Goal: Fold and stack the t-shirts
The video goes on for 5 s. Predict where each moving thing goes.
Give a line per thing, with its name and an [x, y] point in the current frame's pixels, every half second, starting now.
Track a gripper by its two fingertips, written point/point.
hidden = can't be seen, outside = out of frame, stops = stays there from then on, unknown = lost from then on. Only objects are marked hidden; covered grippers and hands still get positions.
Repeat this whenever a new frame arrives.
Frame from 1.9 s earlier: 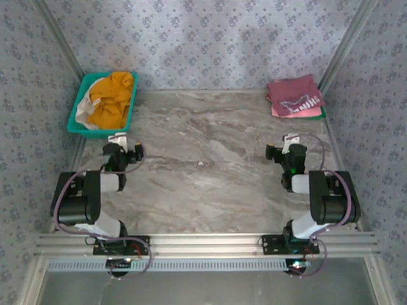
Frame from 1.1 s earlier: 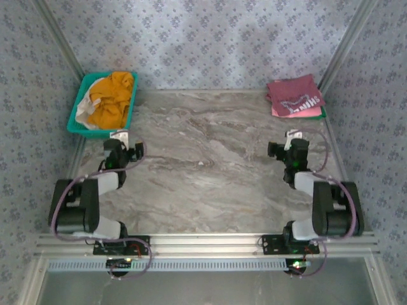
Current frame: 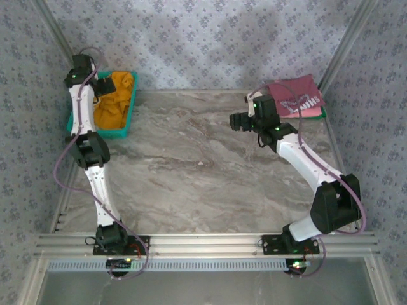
orange t-shirt: [113, 100] [113, 100] [113, 100] [103, 69] [168, 91] [232, 114] [236, 114] [239, 114] [242, 114] [229, 126] [230, 132]
robot's left gripper: [91, 95]/[109, 89] [99, 102]/[108, 99] [99, 91]/[99, 91] [82, 8]/[83, 8] outside [192, 21]/[192, 21] [184, 66]/[184, 66] [227, 71]/[227, 71] [238, 58]/[238, 58] [177, 64]/[191, 67] [160, 106]/[178, 106]
robot's right gripper: [234, 118]/[256, 114] [234, 119]/[256, 115] [234, 120]/[256, 117] [233, 118]/[255, 115] [244, 112]/[267, 112] [260, 110]/[282, 115] [265, 110]/[289, 114] [268, 112]/[293, 115] [263, 120]/[285, 120] [275, 131]/[290, 141] [274, 133]/[289, 143]

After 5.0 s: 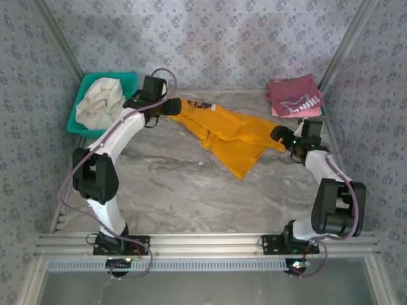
orange t-shirt: [230, 132] [226, 130] [226, 130] [226, 130] [224, 130] [224, 130] [226, 131] [224, 129] [213, 109] [204, 79] [198, 102]
robot's left gripper: [159, 106]/[177, 106] [201, 134]/[216, 135] [202, 137]/[213, 138] [209, 141]/[211, 141] [200, 134]/[201, 134] [193, 113]/[193, 113] [172, 112]/[172, 112] [159, 109]/[159, 109] [121, 65]/[121, 65] [113, 1]/[113, 1] outside
robot's right gripper: [274, 133]/[289, 143] [270, 135]/[284, 145] [270, 135]/[285, 146] [271, 135]/[285, 146] [274, 136]/[287, 148] [271, 138]/[282, 151] [275, 140]/[281, 149] [272, 136]/[272, 137] [284, 81]/[284, 81] [287, 5]/[287, 5] [299, 22]/[299, 22]

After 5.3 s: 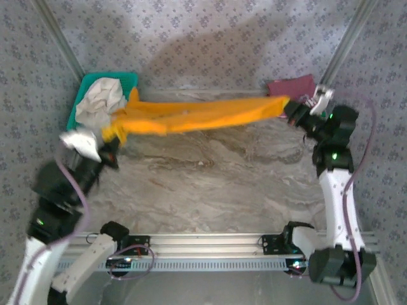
orange t-shirt: [194, 115] [200, 152] [198, 158] [199, 158] [207, 158] [218, 158] stops
robot's left gripper: [118, 125]/[118, 125] [123, 171]/[143, 172] [140, 152]/[153, 153] [165, 142]/[166, 142] [195, 149]/[195, 149] [175, 138]/[175, 137] [169, 138]/[183, 143] [166, 136]/[173, 139] [163, 135]/[175, 139] [161, 136]/[173, 140] [162, 140]/[165, 141]
robot's right gripper: [285, 100]/[285, 100] [269, 166]/[284, 173] [260, 138]/[263, 139] [250, 131]/[250, 131] [263, 136]/[263, 136] [268, 134]/[268, 135] [268, 135]/[269, 136] [271, 136]/[271, 136] stops

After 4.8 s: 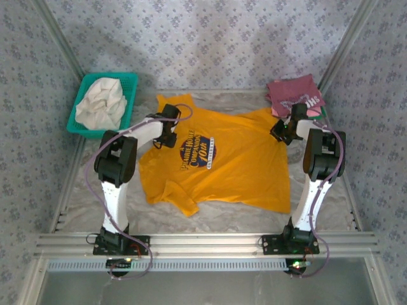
orange t-shirt: [218, 157] [217, 157] [217, 157] [218, 157] [219, 158] [219, 158] [219, 156] [219, 154] [219, 154] [218, 150] [216, 146]
robot's left gripper: [162, 141]/[169, 143] [158, 131]/[158, 131] [138, 134]/[147, 135] [158, 157]/[176, 160] [163, 188]/[178, 191] [173, 189]/[173, 189] [155, 170]/[155, 170] [147, 168]/[147, 168] [147, 167]/[147, 167] [145, 166]/[145, 166] [146, 161]/[146, 161]
robot's right gripper: [272, 135]/[272, 136] [272, 135]/[272, 136] [272, 135]/[273, 136] [271, 133]/[279, 141] [271, 120]/[286, 132] [270, 131]/[284, 143] [278, 166]/[295, 184] [275, 199]/[285, 219] [277, 210]/[280, 218] [283, 205]/[283, 205] [288, 183]/[289, 184]

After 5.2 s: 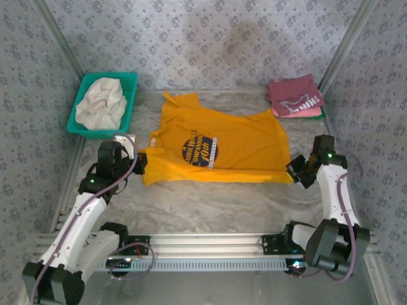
robot's left gripper: [145, 155]/[145, 155] [147, 145]/[147, 145] [150, 140]/[150, 140] [153, 134]/[153, 134] [142, 117]/[158, 122] [166, 145]/[171, 146] [166, 167]/[167, 167] [157, 178]/[157, 178] [174, 142]/[174, 142] [185, 165]/[185, 165] [185, 165]/[185, 165]
robot's right gripper: [288, 174]/[289, 175] [286, 167]/[287, 167] [285, 158]/[286, 159] [284, 156]/[284, 157] [279, 141]/[288, 148] [265, 160]/[266, 160] [258, 167]/[259, 168] [258, 177]/[259, 178] [274, 157]/[277, 159] [279, 165]/[284, 172] [278, 161]/[283, 166]

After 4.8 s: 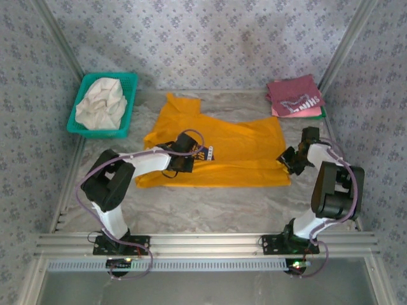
robot's left gripper: [185, 166]/[185, 166] [185, 165]/[185, 165] [185, 165]/[185, 165] [181, 165]/[181, 165] [174, 167]/[174, 167] [172, 167]/[172, 167] [171, 166]/[171, 166] [168, 157]/[168, 157] [172, 164]/[172, 164] [172, 162]/[172, 162] [164, 155]/[165, 156]
robot's right gripper: [279, 163]/[283, 168] [275, 159]/[280, 165] [278, 162]/[280, 164] [282, 162]/[283, 163] [285, 176]/[286, 176] [285, 163]/[286, 164] [283, 149]/[288, 154] [277, 154]/[277, 154] [278, 167]/[279, 167] [280, 155]/[280, 156] [283, 139]/[283, 140]

